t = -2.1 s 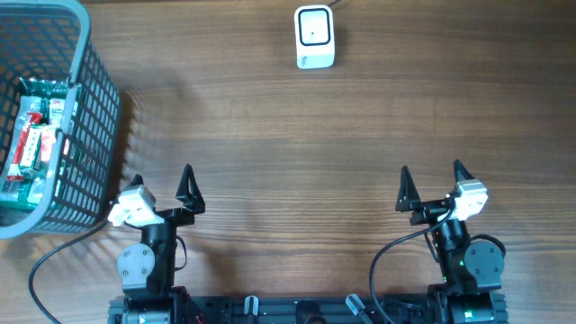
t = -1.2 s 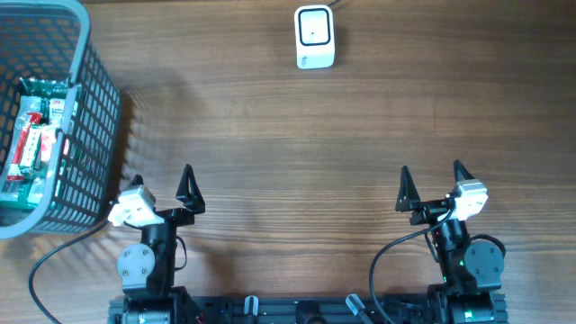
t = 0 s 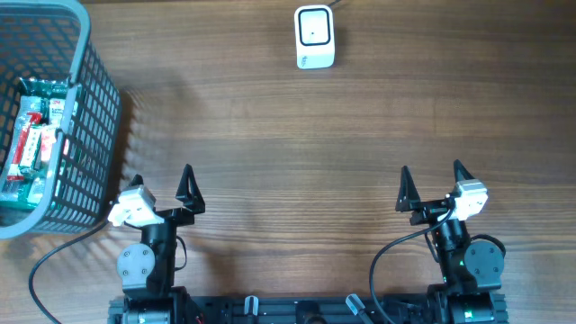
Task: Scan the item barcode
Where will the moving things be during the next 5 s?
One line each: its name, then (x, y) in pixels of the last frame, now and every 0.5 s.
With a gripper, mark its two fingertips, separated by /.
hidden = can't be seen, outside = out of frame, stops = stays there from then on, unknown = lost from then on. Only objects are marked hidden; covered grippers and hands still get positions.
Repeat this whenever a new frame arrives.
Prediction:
robot's left gripper: (143, 175)/(186, 167) (143, 175)/(186, 167) (143, 175)/(186, 167) (144, 176)/(187, 168) (95, 143)/(156, 131) (46, 13)/(117, 2) outside outside/(45, 98) (25, 153)/(69, 127) (39, 162)/(80, 138) (54, 165)/(86, 145)

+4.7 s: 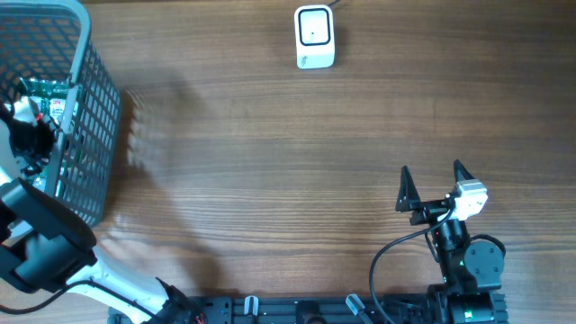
small pink tissue pack: hidden hidden hidden hidden (54, 99) (169, 172) hidden (198, 191) stops
jar with green lid: (65, 157) (65, 157) hidden hidden (38, 38) (202, 113) (308, 146) (349, 168) (360, 167) stops
robot's left gripper: (47, 166)/(86, 142) (53, 160)/(82, 142) (59, 156)/(79, 143) (3, 113)/(28, 100) outside/(14, 31) (199, 95)/(227, 91) (305, 136)/(329, 140) (341, 158)/(364, 162) (339, 157)/(383, 163) (237, 109)/(286, 99) (186, 173)/(214, 163)

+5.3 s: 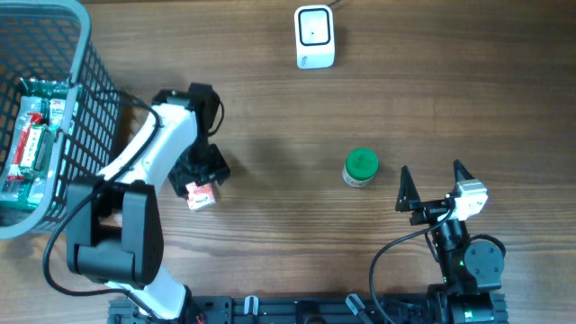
small pink tissue pack: (200, 193) (222, 187) (250, 181) (256, 180) (257, 179) (261, 178) (262, 178) (264, 177) (265, 177) (266, 176) (258, 171)
robot's left gripper: (191, 197)/(218, 186) (209, 199)/(230, 189) (247, 181)/(285, 174) (231, 182)/(264, 175) (241, 182)/(258, 177) (244, 182)/(265, 177) (227, 164)/(267, 154) (243, 180)/(252, 178) (249, 181)/(258, 178) (258, 179)/(258, 179) (255, 161)/(255, 161)

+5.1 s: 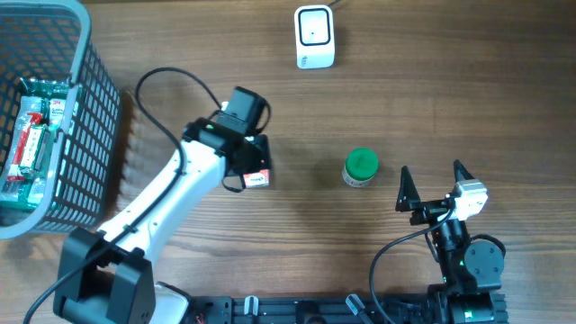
robot's left gripper: (255, 161)/(255, 161) (220, 134)/(226, 134) outside outside (5, 134)/(53, 128) (25, 142)/(68, 139) (24, 148)/(67, 144) (29, 151)/(71, 148) (33, 154)/(75, 152) (44, 150)/(60, 149) (46, 143)/(51, 142)

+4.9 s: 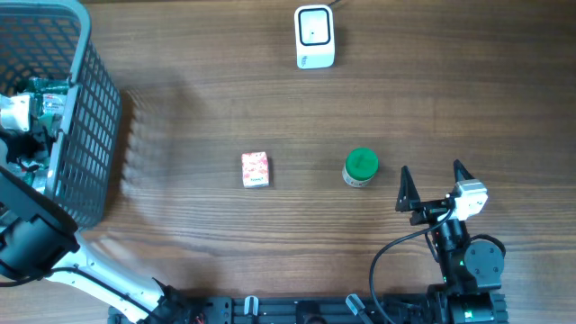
small pink tissue pack: (256, 170) (256, 170) (256, 170) (256, 170) (256, 170) (267, 175) (281, 181) (295, 187) stops
flat green and white pouch: (36, 140) (20, 115) (5, 54) (136, 87) (199, 152) (211, 168) (216, 171) (221, 173) stops
slim green and white gum pack: hidden hidden hidden hidden hidden hidden hidden (241, 170) (248, 172) (265, 176) (268, 176)
red stick sachet: (25, 145) hidden hidden hidden (198, 153) (205, 156) (213, 159) (222, 162) (219, 164) stops
robot's left gripper: (46, 144)/(51, 143) (2, 108)/(9, 107) outside (122, 79)/(130, 79) (197, 152)/(203, 151) (233, 177)/(239, 177) (269, 184)/(274, 185) (226, 175)/(245, 177) (213, 180)/(254, 186) (213, 151)/(259, 157) (228, 145)/(257, 147)

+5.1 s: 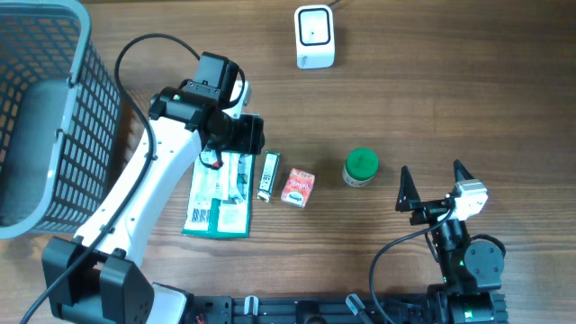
red stick sachet: (220, 169) (220, 169) (220, 169) (220, 169) (220, 169) (220, 169) (220, 169) (220, 169) (220, 169) (243, 158) (266, 147)
robot's left gripper: (229, 137)/(263, 140) (230, 123)/(273, 127) (230, 123)/(273, 127) (230, 123)/(273, 127) (230, 123)/(273, 127) (230, 123)/(273, 127) (230, 123)/(273, 127) (230, 123)/(273, 127) (230, 123)/(273, 127) (230, 123)/(273, 127) (239, 97)/(281, 101)
robot's right gripper: (405, 167)/(453, 162) (405, 167)/(453, 162) (405, 167)/(453, 162) (405, 167)/(453, 162) (405, 167)/(453, 162) (389, 172)/(430, 158) (373, 132)/(410, 122) (332, 144)/(350, 140) (313, 154)/(338, 156) (317, 162)/(344, 163) (319, 162)/(349, 161)

